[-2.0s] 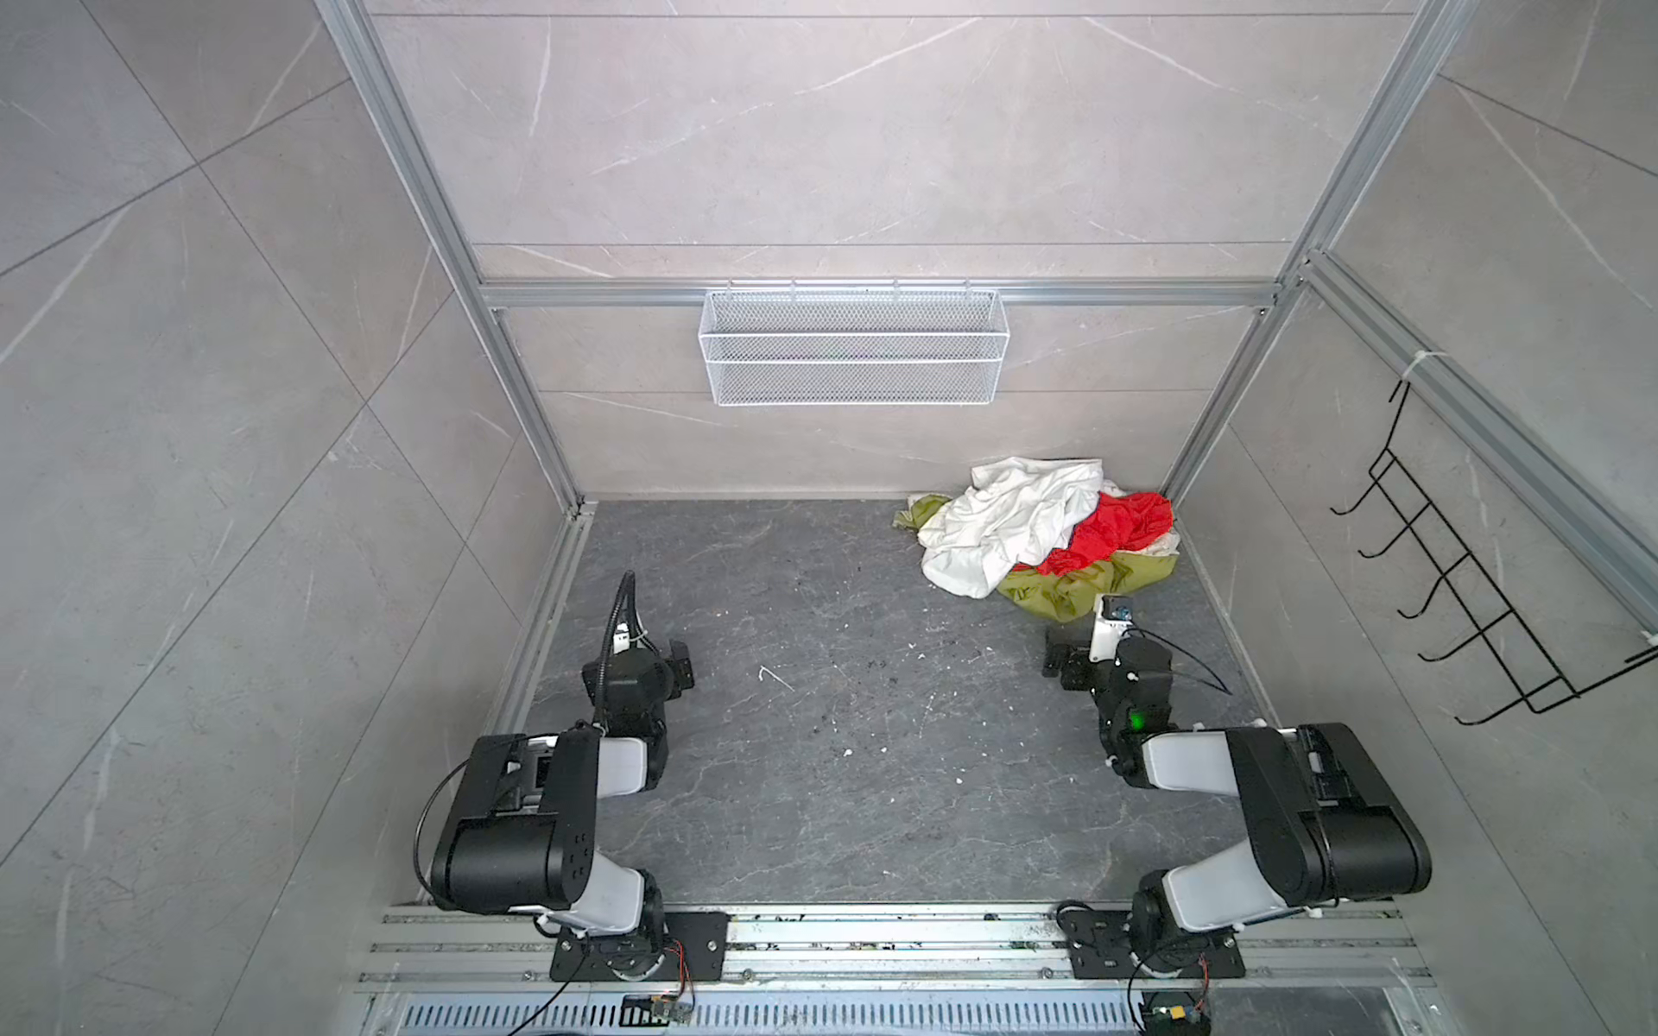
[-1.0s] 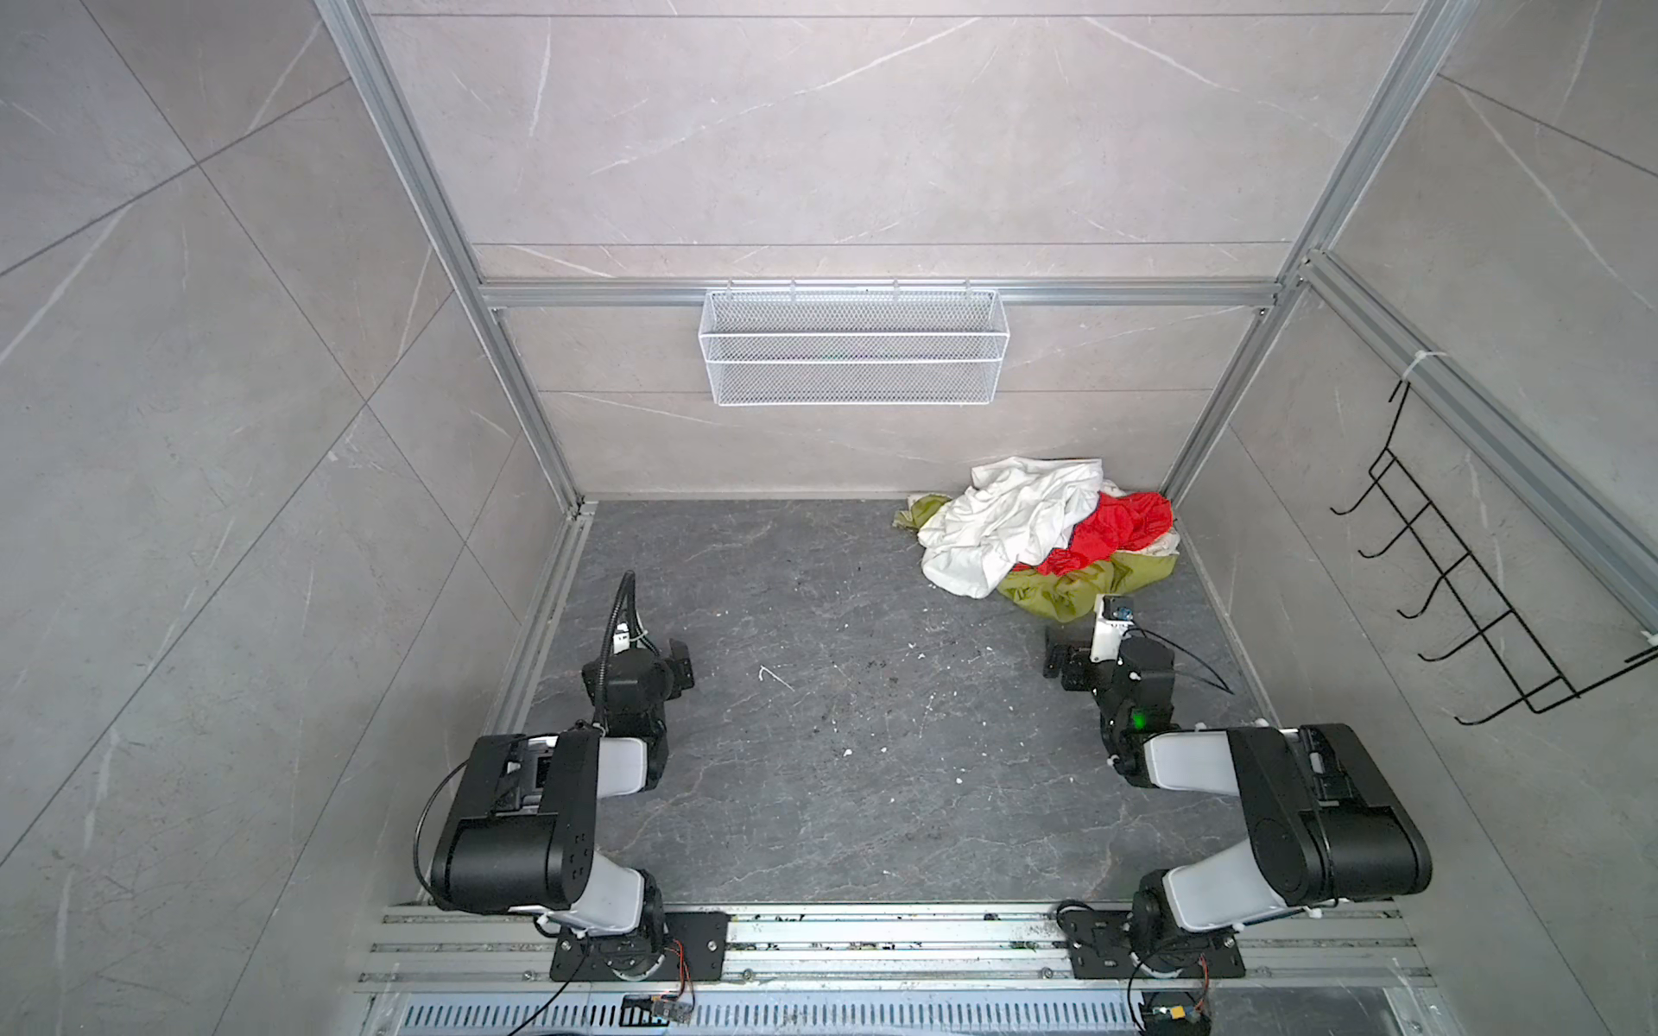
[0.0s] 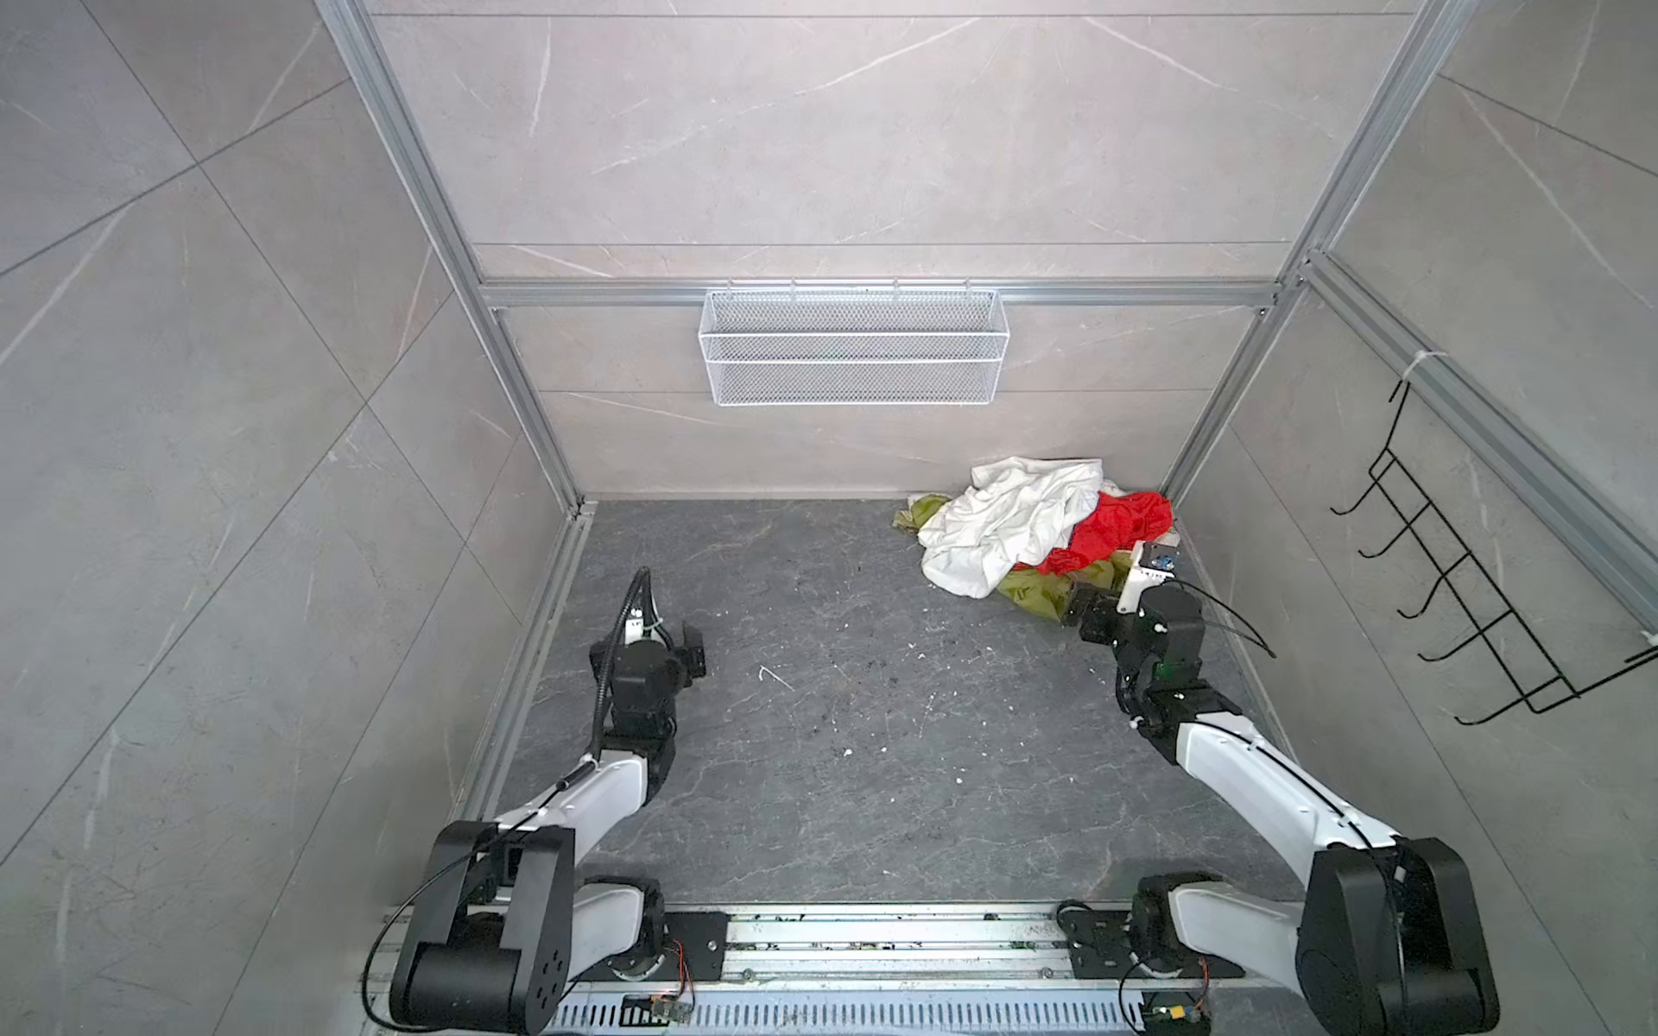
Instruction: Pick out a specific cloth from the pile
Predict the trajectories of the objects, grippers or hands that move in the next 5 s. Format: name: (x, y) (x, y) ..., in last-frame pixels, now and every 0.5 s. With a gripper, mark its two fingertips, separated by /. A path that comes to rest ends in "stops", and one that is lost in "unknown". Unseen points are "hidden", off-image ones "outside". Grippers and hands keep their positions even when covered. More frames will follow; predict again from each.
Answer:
robot's left gripper: (613, 635)/(680, 625) (669, 584)/(732, 578) (737, 566)/(795, 566) (775, 561)/(827, 562) (790, 561)/(841, 562) (797, 566)/(847, 568) stops
robot's right gripper: (1074, 578)/(1140, 590) (1069, 538)/(1130, 560) (1107, 515)/(1146, 550) (1126, 526)/(1150, 562) (1124, 522)/(1136, 556) (1114, 544)/(1116, 571) (1107, 536)/(1108, 552) (1106, 536)/(1106, 540) (1094, 518)/(1095, 520) (1100, 498)/(1101, 500) (1113, 486)/(1114, 488)

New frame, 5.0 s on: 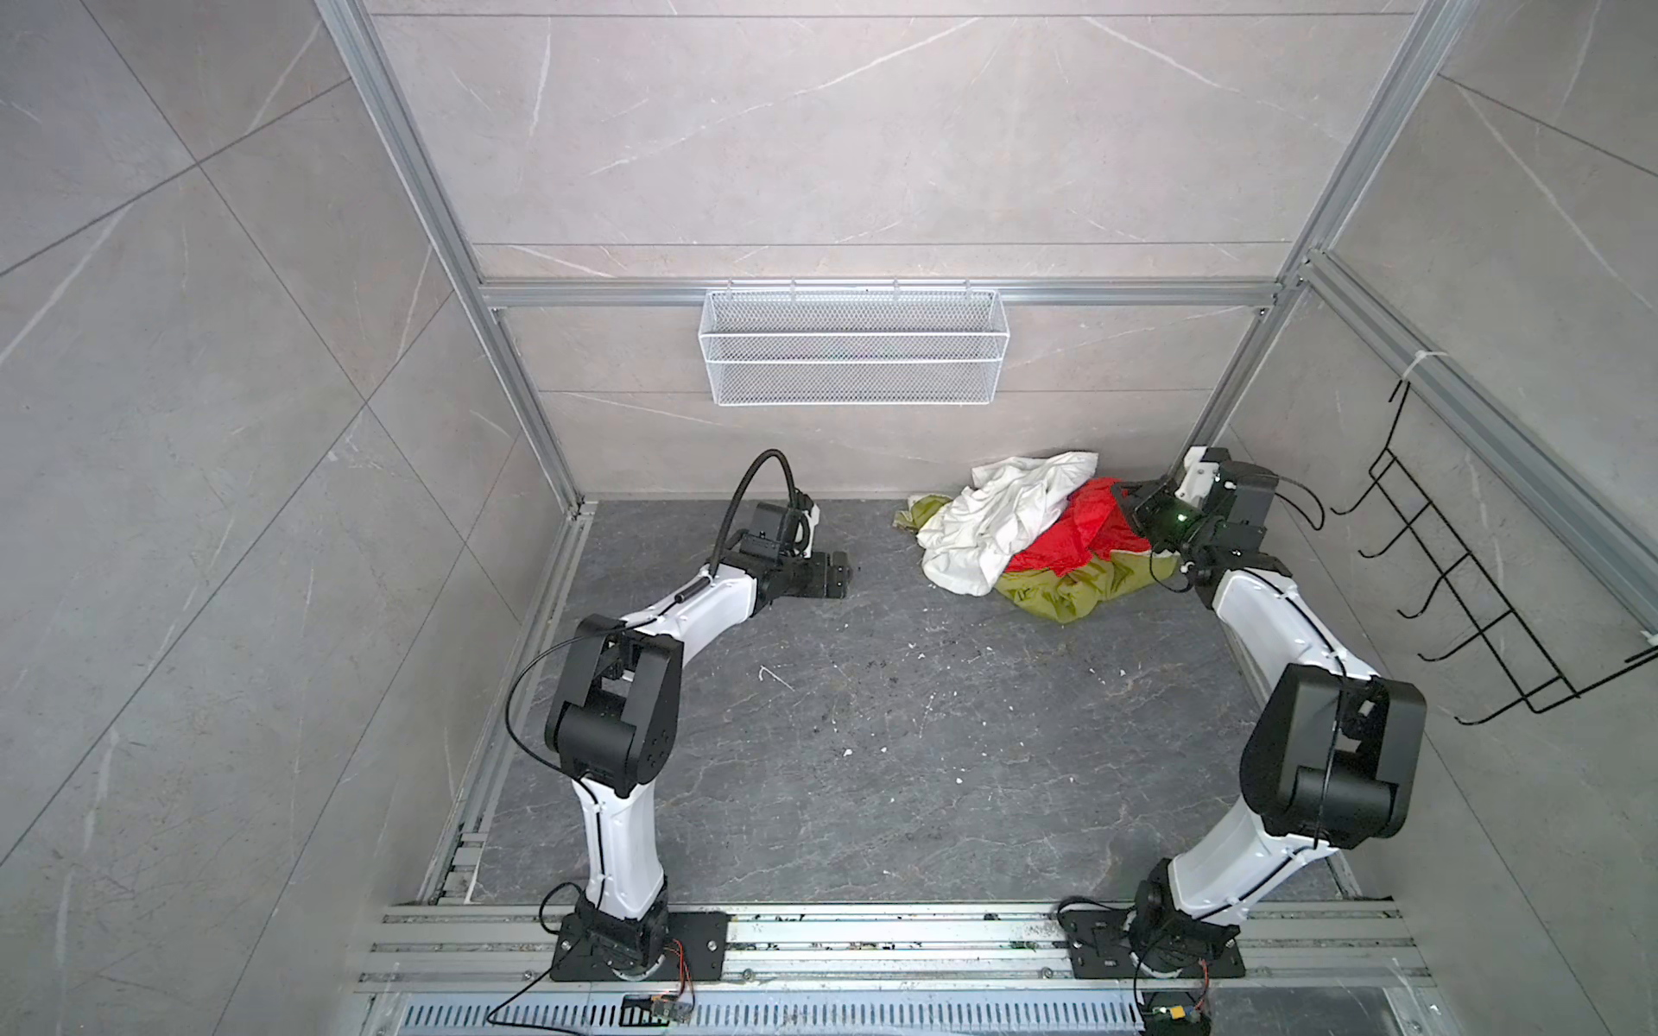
red cloth: (1083, 531) (1083, 527) (1083, 521) (1085, 515) (1088, 518) (1095, 509) (1100, 499) (1107, 493) (1109, 488) (1094, 509) (1090, 516)
robot's left gripper: (802, 574)/(852, 575) (806, 572)/(857, 574) (808, 571)/(858, 573) (812, 572)/(863, 575) (815, 567)/(866, 571) (819, 567)/(870, 572) (821, 560)/(873, 566) (836, 569)/(888, 582) (916, 582)/(961, 619) (959, 570)/(999, 616) (995, 567)/(1026, 619)
robot's right gripper: (1113, 486)/(1114, 488) (1107, 471)/(1108, 474) (1112, 449)/(1113, 451) (1115, 438)/(1116, 440) (1130, 423)/(1131, 425) (1144, 405)/(1146, 407) (1152, 386)/(1154, 388) (1161, 358)/(1163, 360) (1161, 334)/(1162, 336) (1163, 313)/(1165, 315) (1147, 317)/(1149, 319)

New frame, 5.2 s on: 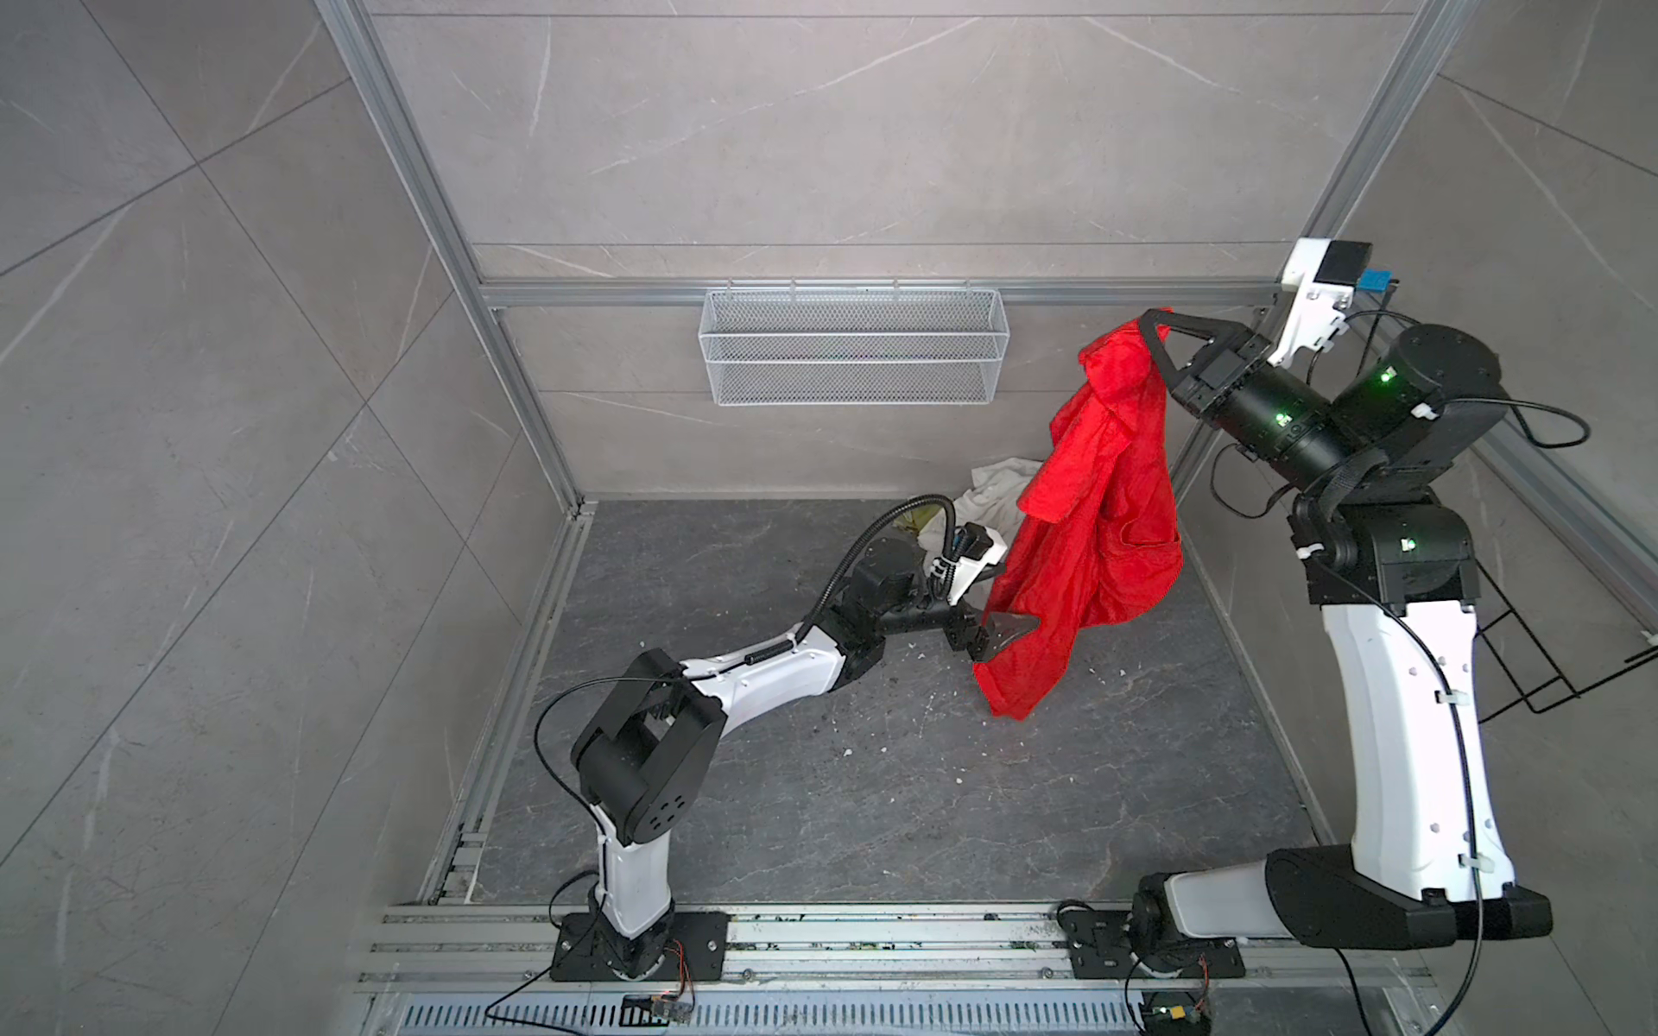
red cloth: (1091, 515) (1087, 515) (1081, 516) (1066, 521) (1035, 547) (971, 603) (903, 660) (870, 711) (870, 730) (867, 741) (864, 751)
robot's left gripper: (1008, 571)/(1038, 623) (1027, 566)/(1052, 606) (1035, 589)/(1038, 594) (1021, 589)/(1021, 590) (985, 604)/(985, 606) (939, 623)/(939, 624) (861, 664)/(862, 665) (847, 689)/(849, 690) (852, 697)/(853, 698) (848, 709)/(849, 710) (843, 720)/(843, 721)
robot's right gripper: (1142, 318)/(1143, 320) (1135, 321)/(1136, 322) (1131, 325)/(1132, 327) (1134, 321)/(1135, 322) (1091, 360)/(1092, 361) (997, 454)/(998, 455) (850, 535)/(853, 534) (831, 593)/(834, 592) (892, 614)/(895, 614) (897, 643)/(899, 643) (892, 657)/(895, 657)

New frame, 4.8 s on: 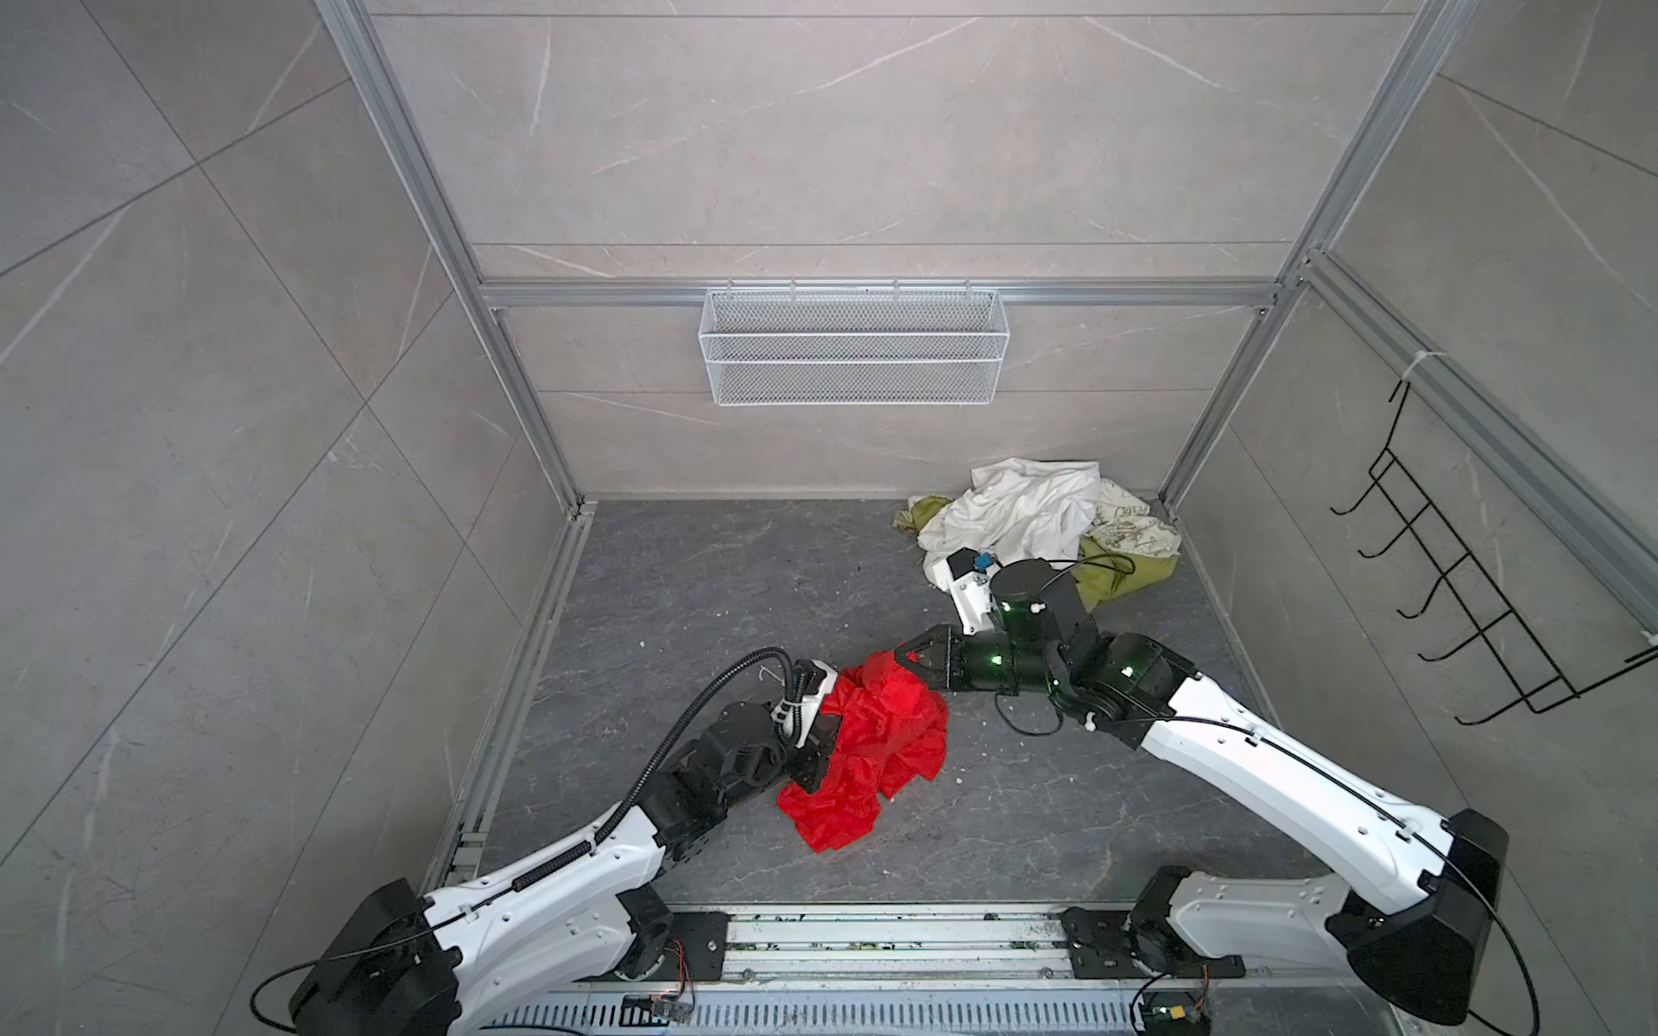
robot's left gripper: (844, 716)/(844, 716) (838, 726)/(839, 727) (841, 732)/(841, 733) (830, 737)/(838, 742) (813, 735)/(827, 742) (798, 715)/(829, 730) (812, 682)/(851, 704) (844, 694)/(876, 715) (832, 712)/(862, 729) (818, 725)/(849, 740) (798, 708)/(833, 722)
robot's right gripper: (896, 655)/(899, 655) (885, 673)/(888, 673) (887, 687)/(890, 687) (892, 704)/(894, 705) (900, 718)/(903, 718) (902, 723)/(905, 723) (900, 725)/(913, 727) (913, 712)/(933, 715) (917, 711)/(939, 714) (918, 708)/(938, 710) (945, 683)/(967, 684)

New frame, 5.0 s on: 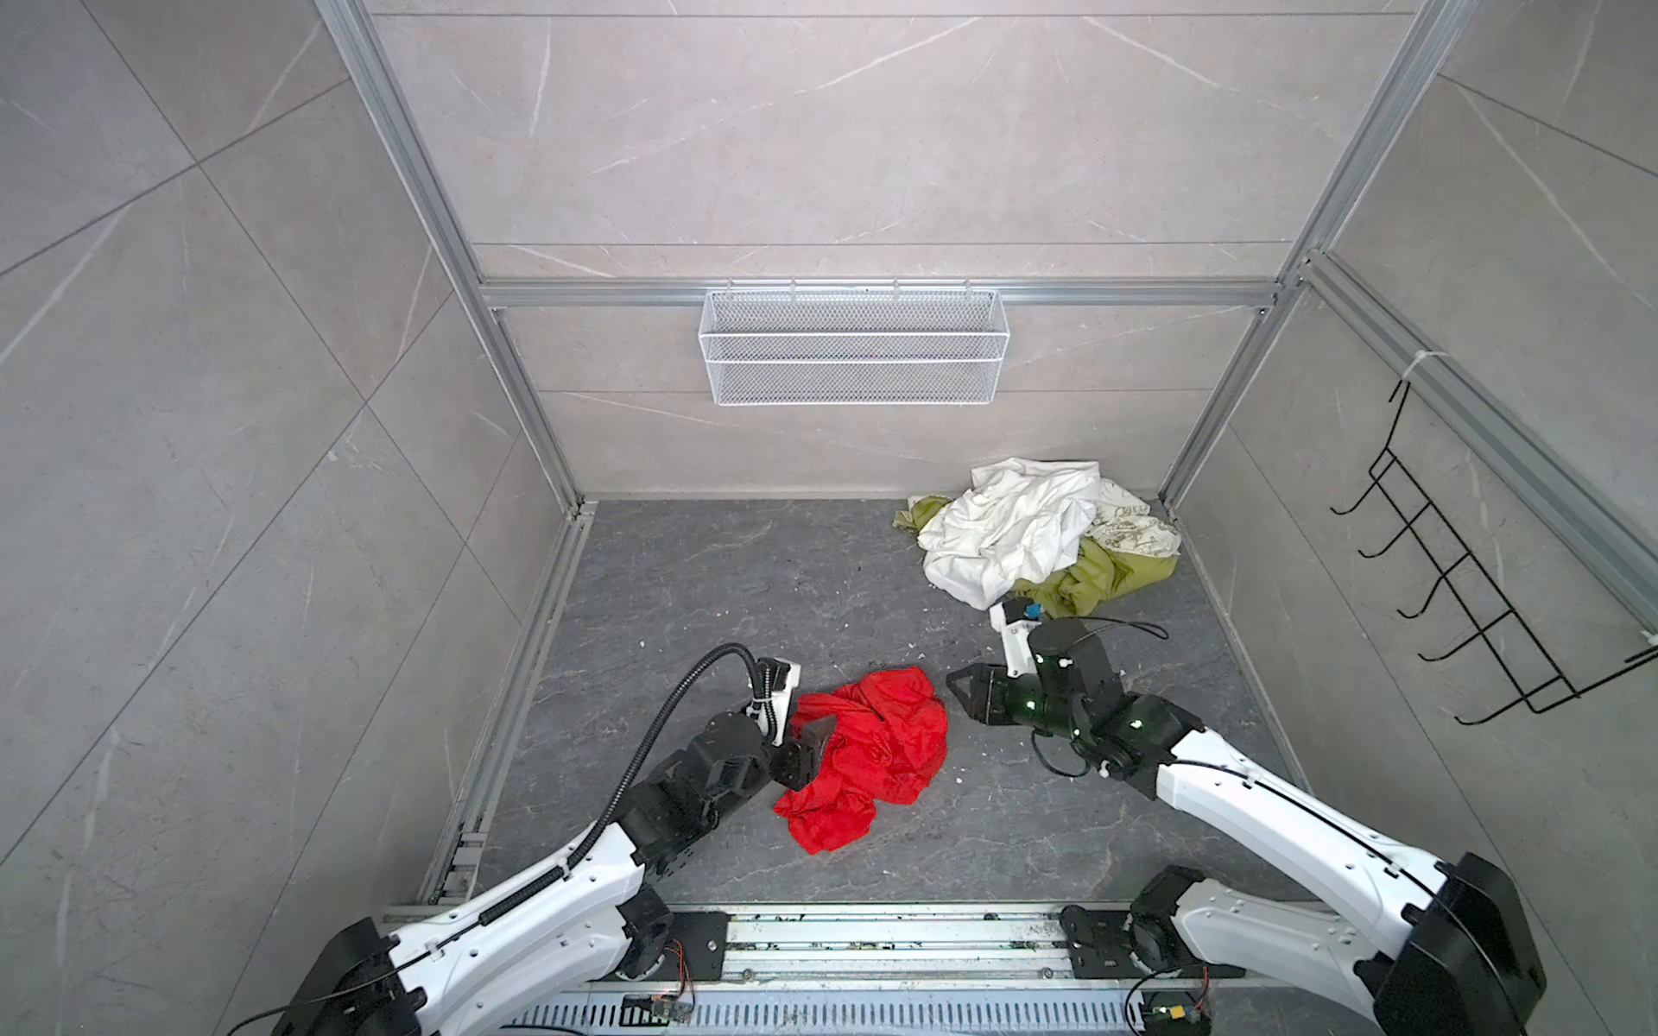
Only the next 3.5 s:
robot's left gripper: (796, 705)/(832, 719) (746, 656)/(801, 665) (681, 651)/(738, 648) (634, 661)/(684, 658) stops
robot's right gripper: (948, 679)/(970, 680) (992, 628)/(1057, 628) (1016, 628)/(1085, 623) (1044, 619)/(1113, 622) (1060, 632)/(1128, 638) stops

